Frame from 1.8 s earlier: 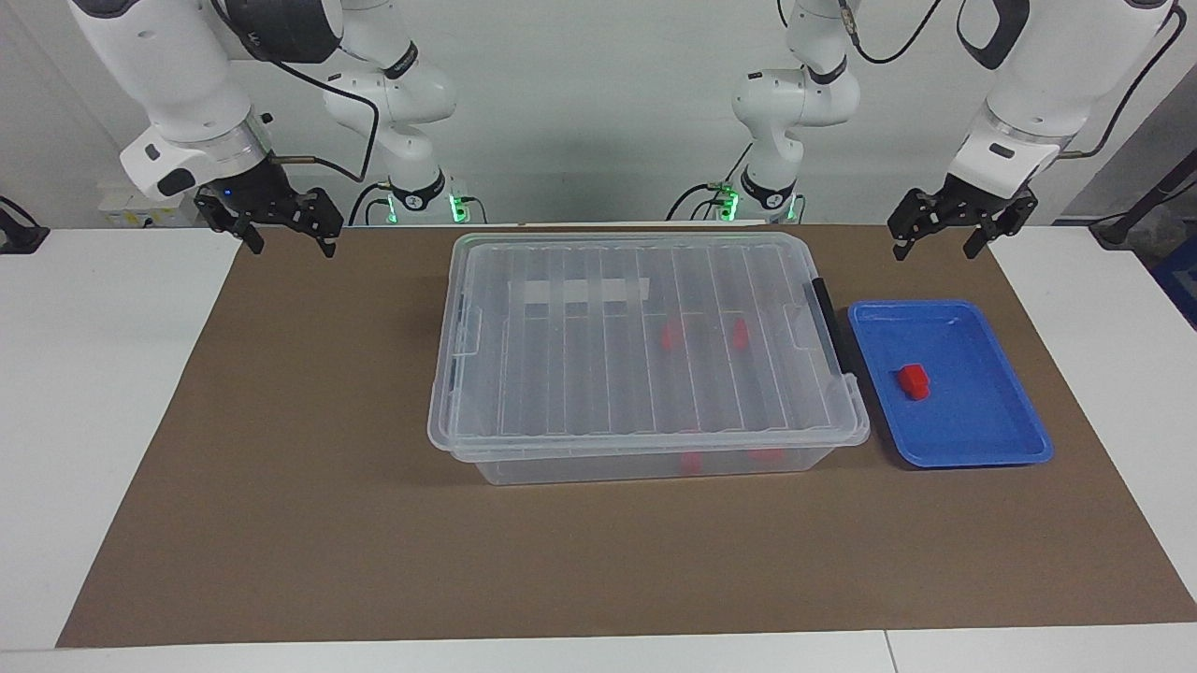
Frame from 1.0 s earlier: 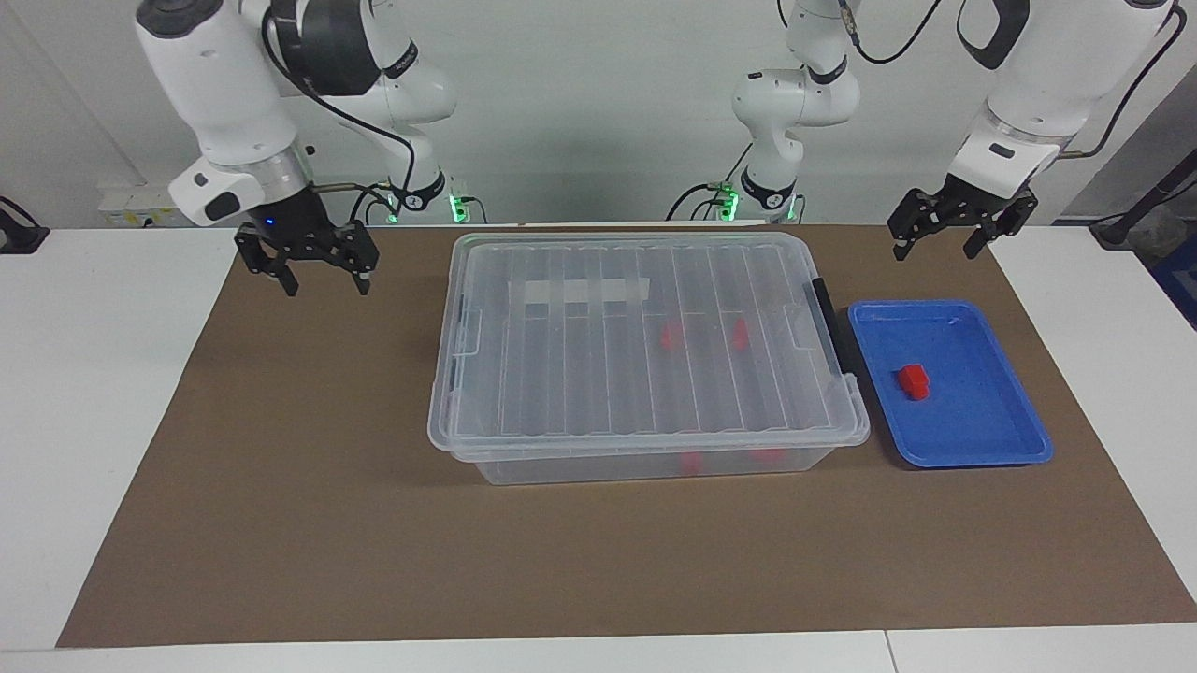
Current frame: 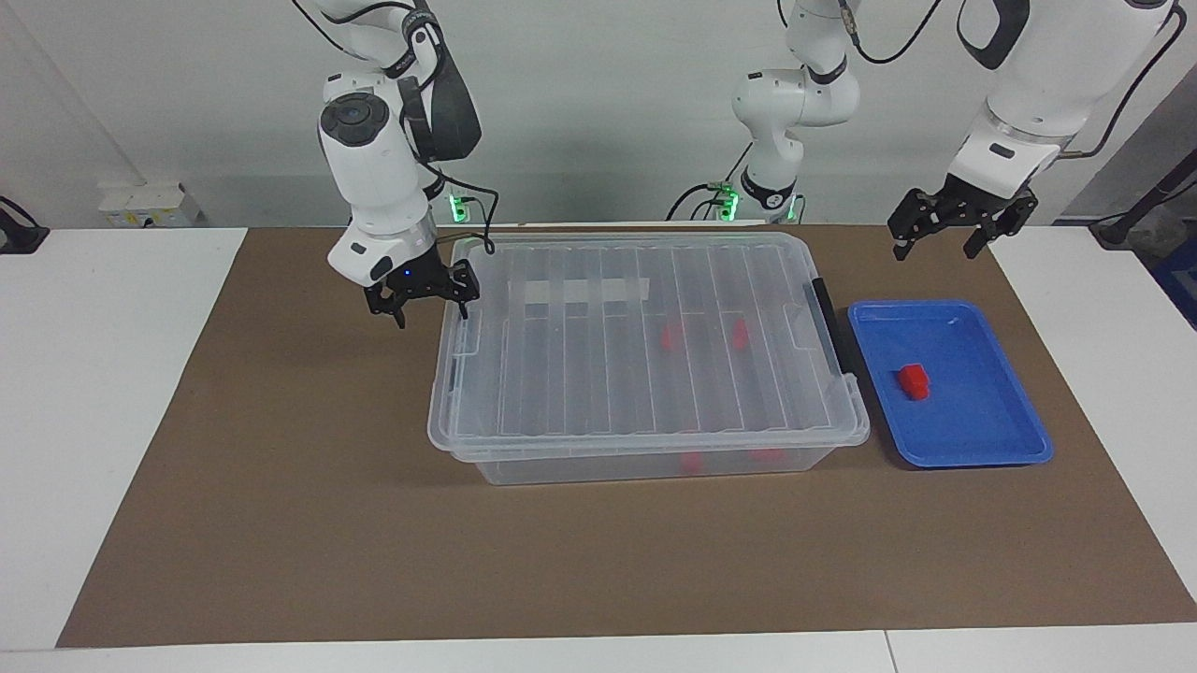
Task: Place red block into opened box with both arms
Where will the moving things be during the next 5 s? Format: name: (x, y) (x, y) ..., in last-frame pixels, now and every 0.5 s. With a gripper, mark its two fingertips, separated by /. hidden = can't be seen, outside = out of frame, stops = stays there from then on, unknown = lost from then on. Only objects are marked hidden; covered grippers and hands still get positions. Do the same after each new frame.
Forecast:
clear plastic lid: (640, 338) (634, 338) (626, 338) (602, 339) (573, 340) (550, 340) (527, 340) (502, 340) (485, 340) stops
robot's left gripper: (905, 254)/(970, 251) (905, 254)/(970, 251) (905, 254)/(970, 251) (905, 254)/(970, 251) (905, 254)/(970, 251) (905, 254)/(970, 251) (905, 254)/(970, 251) (905, 254)/(970, 251) (907, 254)/(972, 251) (929, 256)/(992, 251) (940, 256)/(1000, 249)
robot's right gripper: (405, 324)/(463, 316) (403, 329)/(460, 320) (383, 337)/(441, 329) (356, 340)/(415, 335) (331, 339)/(390, 336) (306, 335)/(366, 335) (285, 333)/(346, 334) (261, 329)/(323, 332) (246, 325)/(308, 329) (238, 320)/(302, 324) (224, 265)/(289, 271)

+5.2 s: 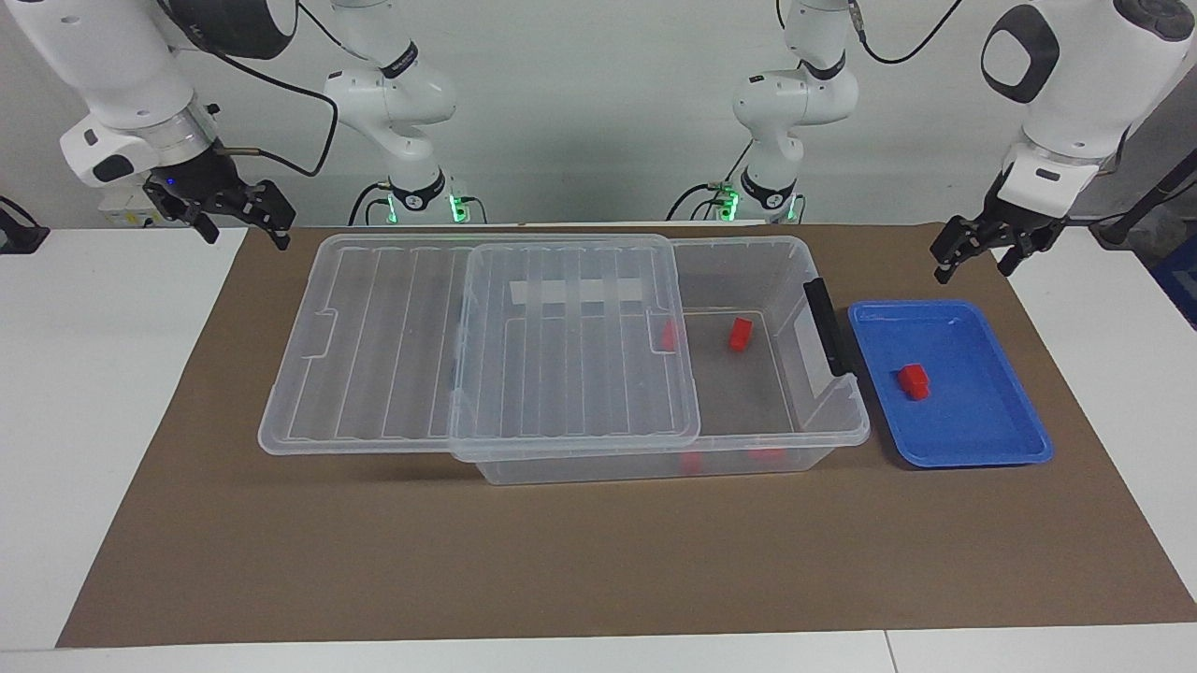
robot's left gripper: (947, 276)/(1005, 268) (960, 310)/(1016, 305) (934, 334)/(984, 327) (918, 353)/(966, 345) (912, 369)/(960, 361) (907, 379)/(954, 372) (906, 381)/(952, 374) (905, 381)/(951, 374) (899, 383)/(943, 376) (909, 386)/(927, 383) (909, 387)/(926, 385)

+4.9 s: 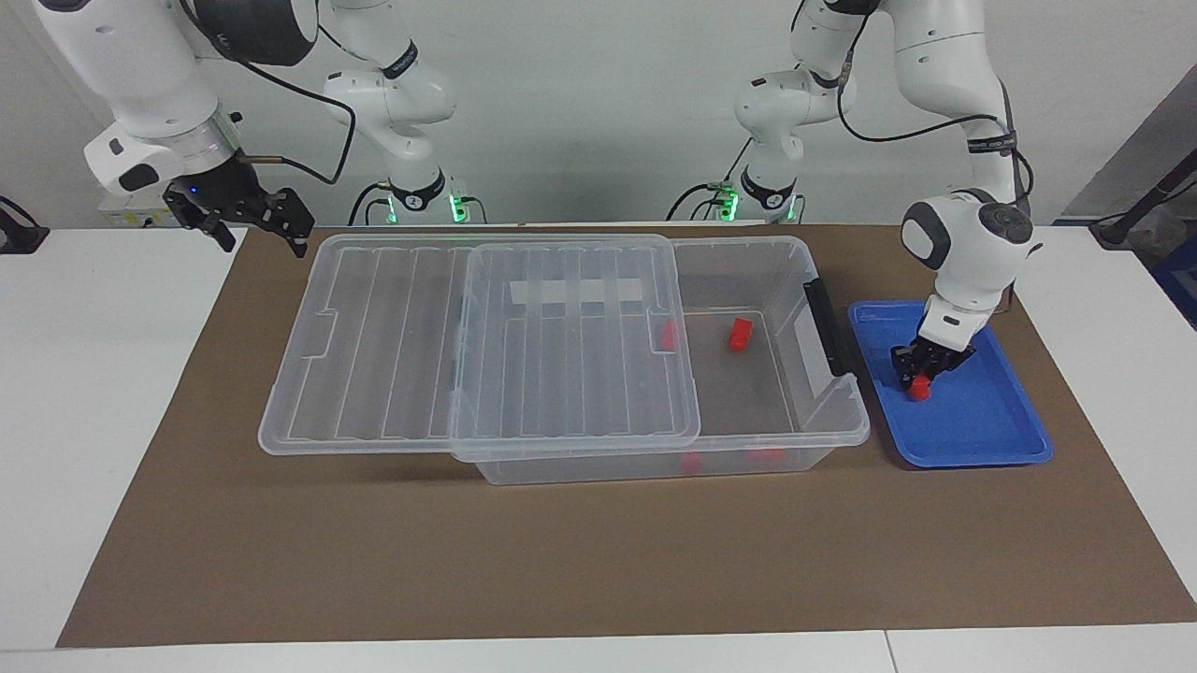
red block: (918, 383) (922, 378) (904, 346) (833, 328) (790, 338) (761, 352) (749, 361) (735, 383) stops
robot's left gripper: (909, 386)/(926, 384) (920, 375)/(939, 373) (892, 347)/(911, 343) (821, 324)/(839, 318) (755, 344)/(773, 339) (744, 362)/(761, 358) (728, 373)/(744, 369) (722, 387)/(739, 383) (720, 393)/(736, 390) (708, 393)/(751, 383) (710, 388)/(755, 377)

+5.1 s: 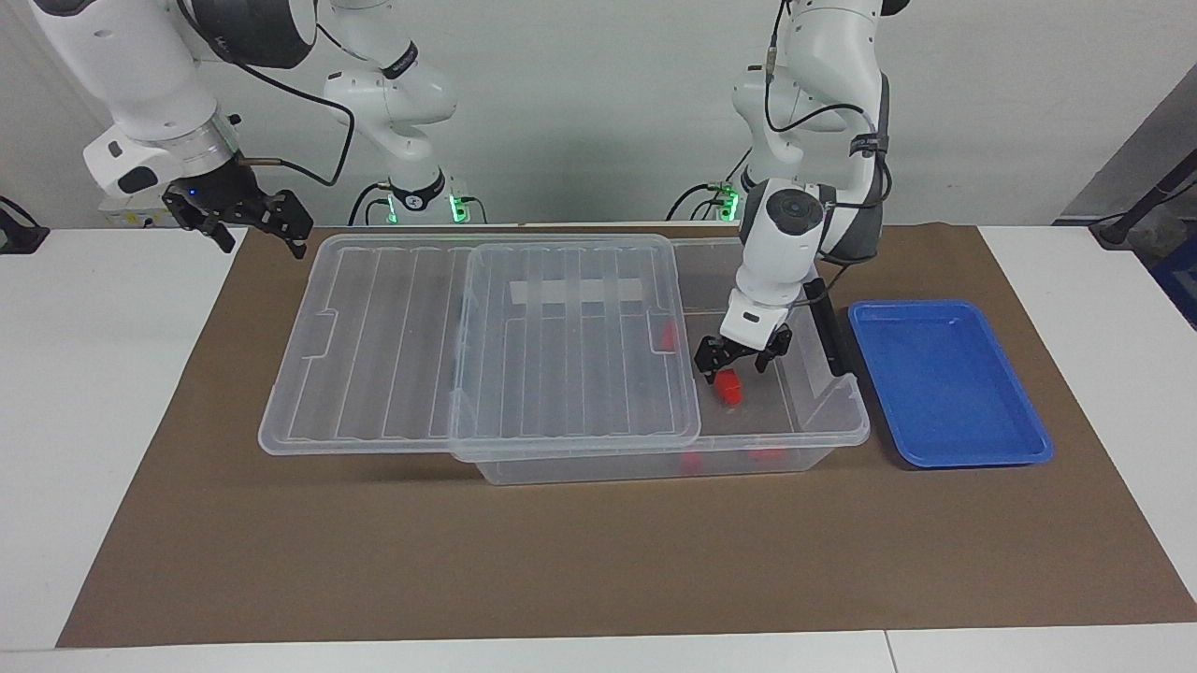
clear plastic lid: (484, 340) (484, 340) (484, 340) (484, 340) (484, 340) (484, 340) (494, 340) (525, 340) (567, 340) (604, 340) (622, 340)
robot's left gripper: (712, 382)/(758, 371) (748, 322)/(799, 312) (861, 273)/(918, 268) (941, 261)/(1000, 262) (931, 263)/(991, 265) (897, 266)/(959, 274) (891, 279)/(952, 284) (883, 287)/(944, 290) (893, 285)/(955, 288) (897, 280)/(961, 288) (903, 279)/(966, 286)
robot's right gripper: (233, 247)/(299, 253) (232, 247)/(298, 253) (211, 269)/(276, 271) (215, 337)/(235, 337) (248, 372)/(248, 372) (269, 375)/(269, 375) (291, 379)/(291, 379) (318, 380)/(319, 380) (361, 378)/(362, 378) (402, 373)/(402, 373) (417, 370)/(417, 370)

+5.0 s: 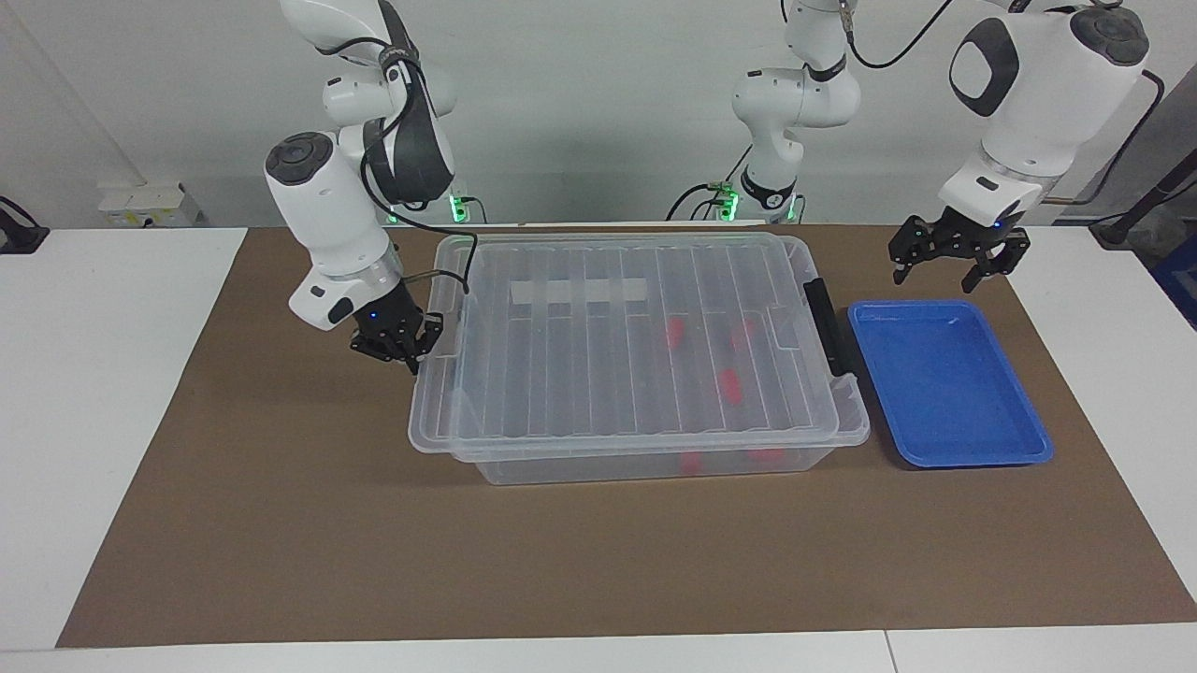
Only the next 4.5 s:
robot's left gripper: (903, 279)/(967, 286) (903, 279)/(967, 286) (904, 277)/(968, 284) (911, 259)/(977, 265) (922, 247)/(989, 254) stops
robot's right gripper: (418, 370)/(418, 370) (423, 369)/(424, 369) (434, 367)/(435, 367) (439, 366)/(439, 366) (441, 365)/(442, 365) (436, 365)/(437, 365) (365, 334)/(365, 334) (293, 265)/(327, 265) (265, 243)/(332, 243) (241, 228)/(310, 229)

